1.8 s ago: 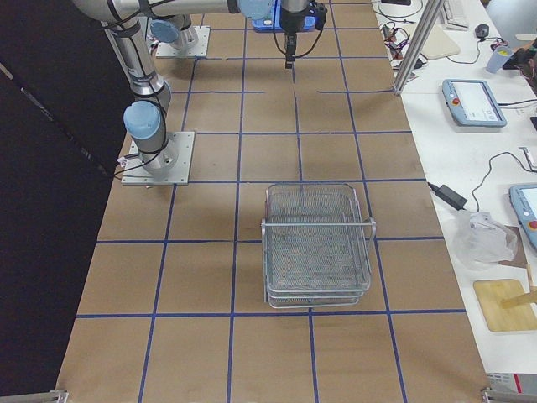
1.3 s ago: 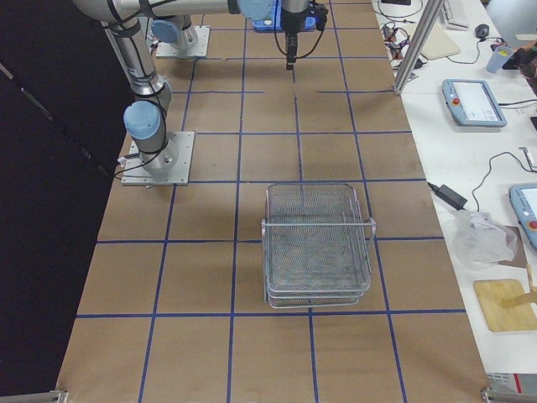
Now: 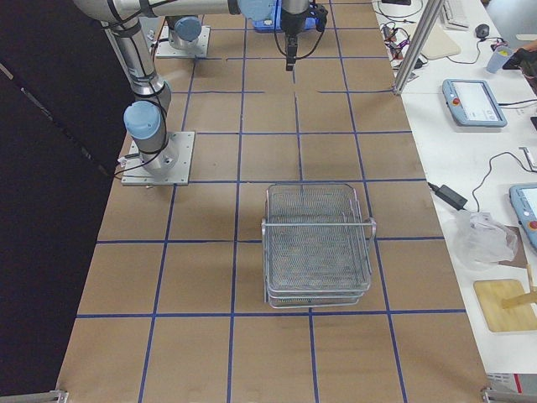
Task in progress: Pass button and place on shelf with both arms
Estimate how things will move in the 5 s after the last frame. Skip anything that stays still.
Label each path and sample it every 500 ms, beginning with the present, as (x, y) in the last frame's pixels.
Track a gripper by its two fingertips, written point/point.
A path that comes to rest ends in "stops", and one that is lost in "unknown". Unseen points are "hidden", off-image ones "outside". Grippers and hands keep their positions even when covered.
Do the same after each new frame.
robot's left gripper: outside outside (303, 4)/(287, 4) (296, 13)/(281, 12) (293, 17)/(280, 16) (289, 16)/(284, 16) (289, 11)/(283, 11) (294, 11)/(287, 10) (294, 20)/(287, 18) (293, 30)/(285, 29) (287, 35)/(279, 33)
robot's right gripper: (288, 53)/(289, 70) (288, 53)/(289, 70) (288, 53)/(289, 70) (288, 54)/(289, 71) (288, 53)/(289, 70) (289, 54)/(289, 70) (289, 54)/(289, 70) (290, 54)/(290, 71) (293, 46)/(296, 65) (283, 24)/(297, 43) (273, 28)/(296, 40)

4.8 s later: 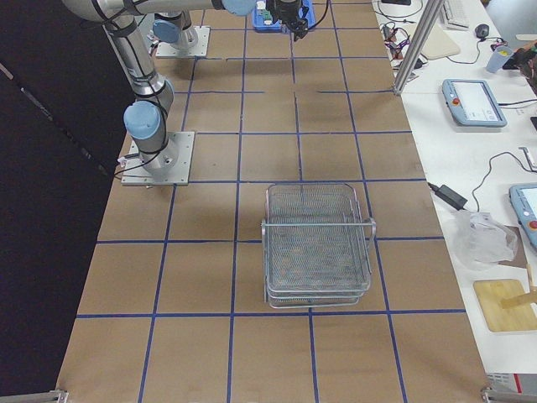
red-capped push button with blue base: hidden hidden hidden hidden hidden hidden (274, 9) (274, 12) (281, 32) (292, 84) (303, 140)
robot's left gripper: (290, 34)/(282, 32) (285, 33)/(276, 31) (280, 28)/(271, 26) (279, 23)/(270, 21) (279, 21)/(271, 19) (278, 20)/(269, 18) (276, 19)/(268, 17) (282, 16)/(263, 12) (287, 7)/(264, 4) outside/(265, 0) outside
robot's right gripper: (277, 23)/(296, 40) (271, 30)/(296, 37) (264, 28)/(289, 29) (259, 18)/(285, 19) (258, 13)/(284, 16) (261, 13)/(285, 15) (270, 15)/(281, 15) (270, 16)/(281, 16) (275, 34)/(287, 35) (299, 106)/(311, 108) (308, 175)/(320, 179)

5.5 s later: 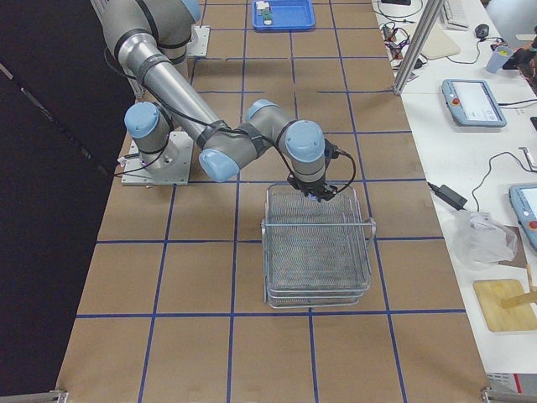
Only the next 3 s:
robot's right gripper: (308, 195)/(320, 200) (302, 192)/(321, 202) (298, 173)/(321, 189) (291, 109)/(307, 126) (284, 60)/(291, 77) (293, 55)/(294, 72) (294, 54)/(294, 71)

